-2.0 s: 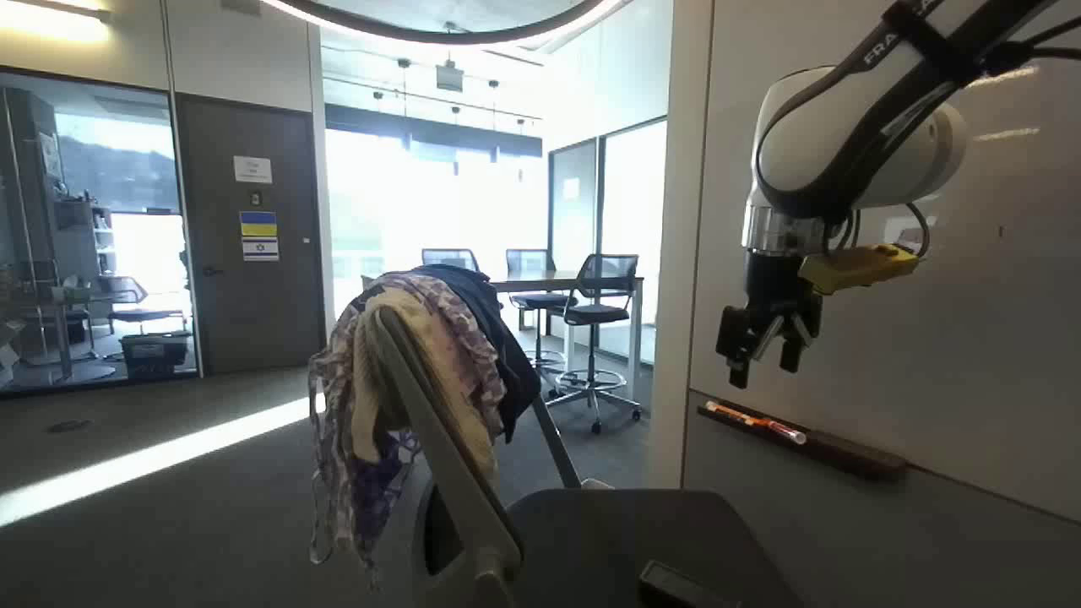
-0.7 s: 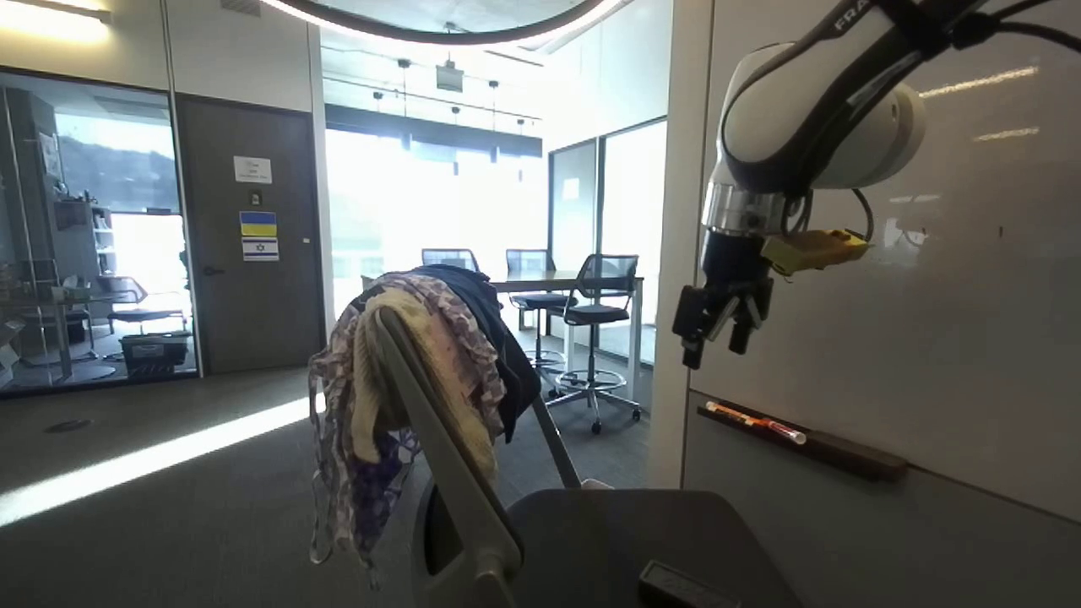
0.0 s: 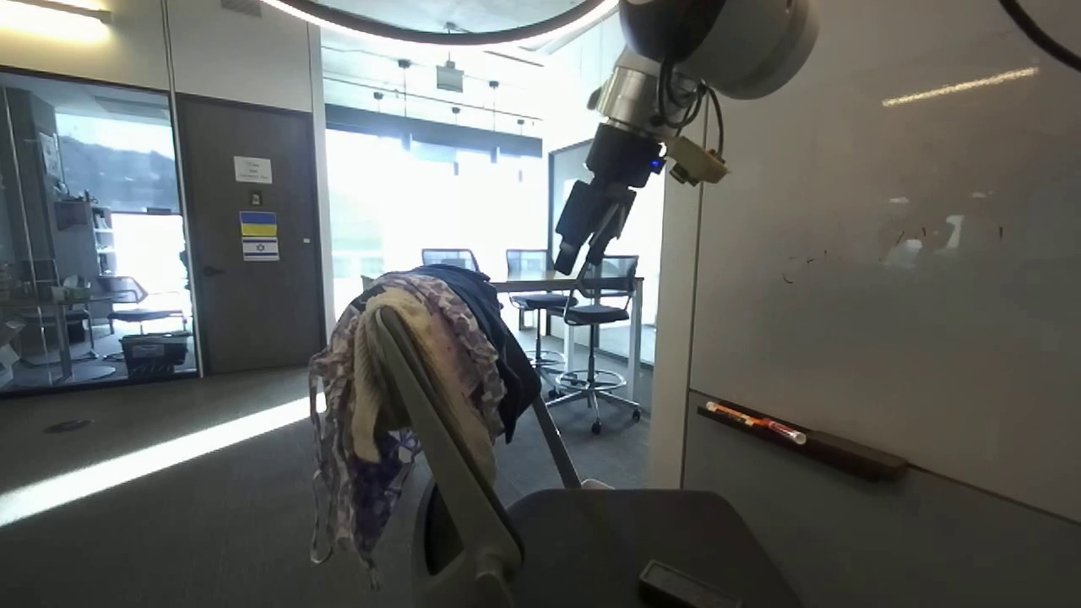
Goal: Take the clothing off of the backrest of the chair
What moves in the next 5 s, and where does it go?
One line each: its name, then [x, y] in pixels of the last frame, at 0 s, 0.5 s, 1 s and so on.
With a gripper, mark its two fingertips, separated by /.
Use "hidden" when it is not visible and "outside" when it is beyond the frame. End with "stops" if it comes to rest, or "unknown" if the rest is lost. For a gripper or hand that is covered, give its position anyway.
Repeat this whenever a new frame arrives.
purple checkered garment: [402, 392] [402, 392] [402, 392] [404, 390] [406, 387] [416, 381] [437, 373] [424, 373] stops
gripper: [592, 263]/[564, 273] [500, 270]/[484, 292] [448, 271]/[444, 307] [414, 273]/[415, 315] [430, 300]/[431, 318] [449, 315]/[449, 318] [514, 266]/[514, 268] [567, 256]/[564, 264] [537, 280]/[527, 299] [494, 277]/[478, 288] [471, 305]/[447, 321]

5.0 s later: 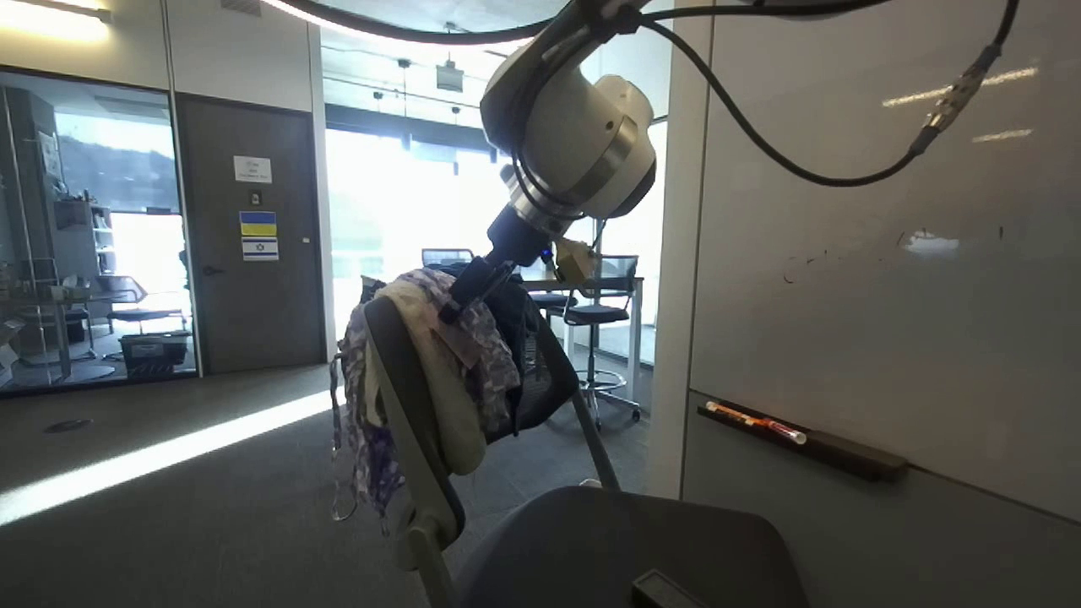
purple checkered garment: [424, 373] [430, 372] [432, 364] [433, 357] [452, 334] [519, 304] [566, 293] [597, 288] [637, 313] [630, 421] [563, 477]
dark navy garment: [483, 341] [488, 343] [486, 342] [483, 341] [490, 333] [557, 333] [617, 368] [663, 380] [718, 367] [698, 419] [628, 468]
gripper: [471, 305]/[447, 321] [486, 316]/[461, 335] [480, 329]/[469, 338] [473, 323]/[470, 324] [492, 255]/[488, 256] [588, 239]/[584, 240] [656, 267]/[652, 268] [675, 230]/[672, 231] [719, 193]/[716, 194] [652, 265]/[651, 266] [591, 353]/[589, 356]

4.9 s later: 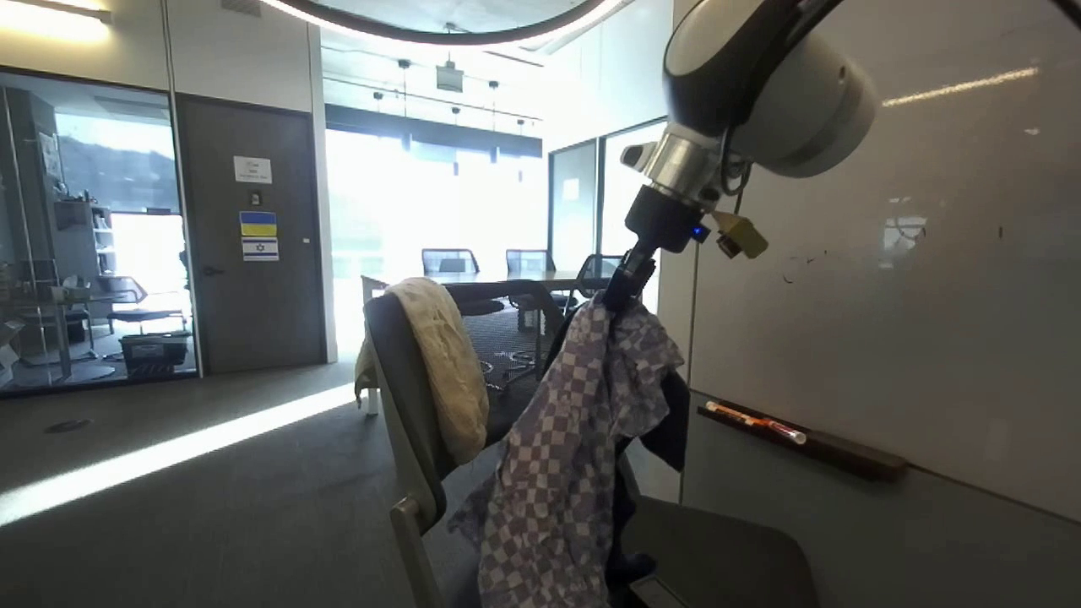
purple checkered garment: [566, 463] [555, 511] [540, 542] [533, 543] stops
dark navy garment: [628, 448] [625, 518] [610, 561] [598, 565] stops
gripper: [601, 331]/[600, 333] [588, 414]/[587, 417] [554, 484]/[552, 487] [552, 499]/[542, 510] [564, 425]/[541, 441] [506, 347]/[480, 361] [463, 332]/[438, 351] [456, 331]/[432, 357] [454, 329]/[433, 354] [450, 340]/[443, 348] [456, 347]/[453, 350]

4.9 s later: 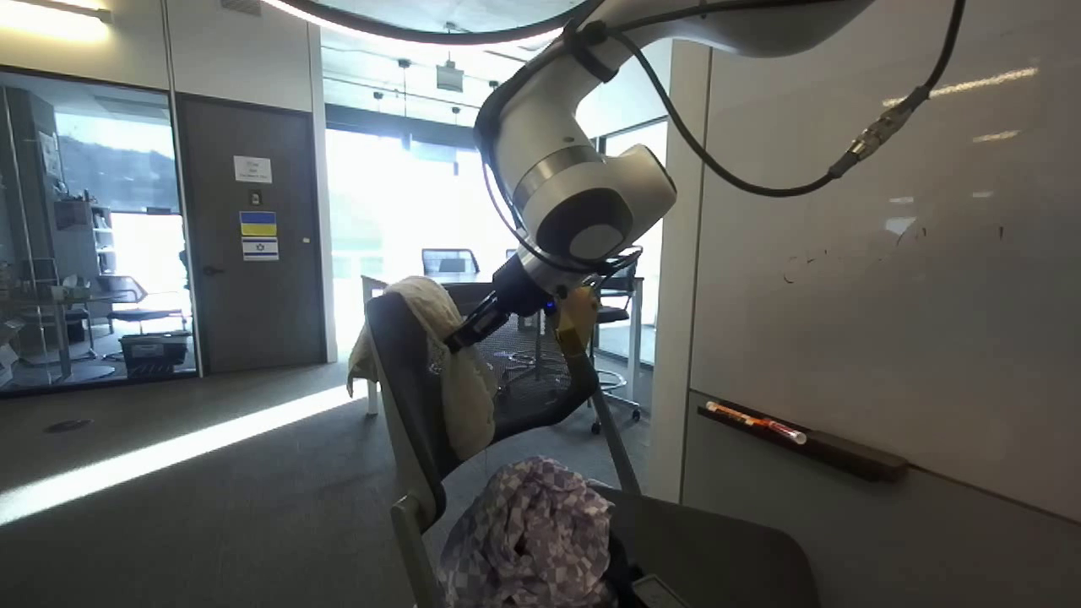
purple checkered garment: [529, 540] [529, 540] [532, 545] [531, 549] [527, 557] [524, 565] [525, 569] stops
cream knit garment: [432, 353] [480, 345] [554, 415] [568, 454] [551, 481] [546, 506] [538, 521] [536, 544] stops
gripper: [453, 345]/[450, 348] [514, 358]/[512, 361] [597, 386]/[595, 390] [609, 390]/[609, 395] [570, 433]/[570, 437] [573, 472]/[574, 483] [570, 422]/[563, 445] [578, 358]/[562, 379] [549, 273]/[517, 287] [492, 234]/[428, 231] [454, 258]/[384, 260]

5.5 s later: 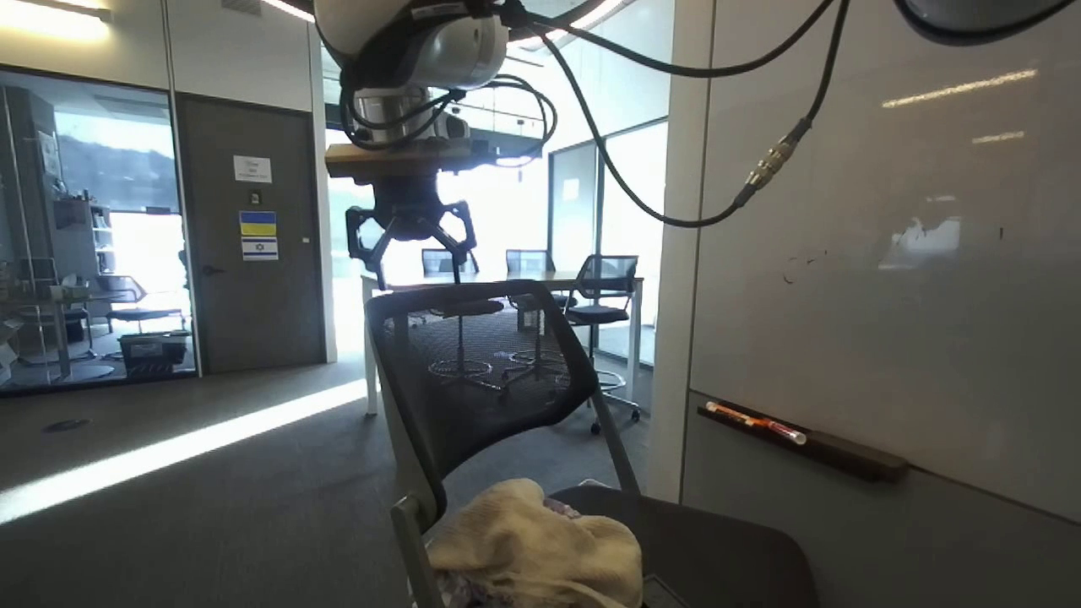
cream knit garment: [535, 545] [535, 545] [535, 546] [538, 549] [549, 553] [569, 556] [584, 558] stops
gripper: [457, 281]/[389, 288] [450, 292]/[384, 301] [436, 319]/[395, 326] [420, 324]/[403, 327] [418, 327]/[402, 330] [417, 335]/[399, 338] [423, 343]/[404, 345] [424, 345]/[403, 345] [460, 355]/[397, 348] [468, 319]/[395, 303] [589, 254]/[538, 236]

